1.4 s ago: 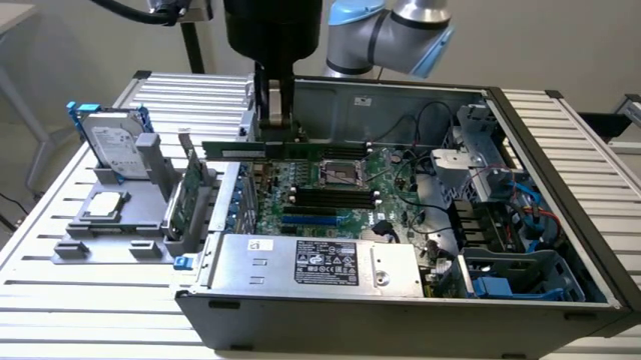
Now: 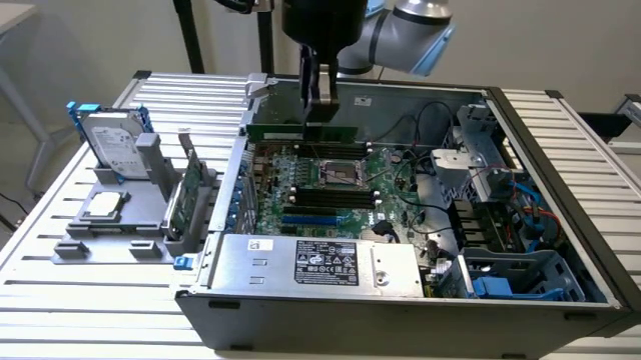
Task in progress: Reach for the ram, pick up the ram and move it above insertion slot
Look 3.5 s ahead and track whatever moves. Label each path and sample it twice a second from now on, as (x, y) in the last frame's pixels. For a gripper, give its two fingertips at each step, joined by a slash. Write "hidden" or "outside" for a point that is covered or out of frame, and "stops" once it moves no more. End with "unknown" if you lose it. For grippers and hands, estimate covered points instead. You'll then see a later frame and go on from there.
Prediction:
green RAM module: (302, 133) (311, 127) (319, 121) (327, 117) (334, 116) (339, 115) stops
gripper: (322, 136)/(322, 138) (330, 129)/(330, 131) (337, 123)/(338, 125) (343, 119)/(344, 121) (350, 118)/(350, 120) (355, 117)/(355, 119) (357, 116)/(357, 118) (359, 114)/(359, 116)

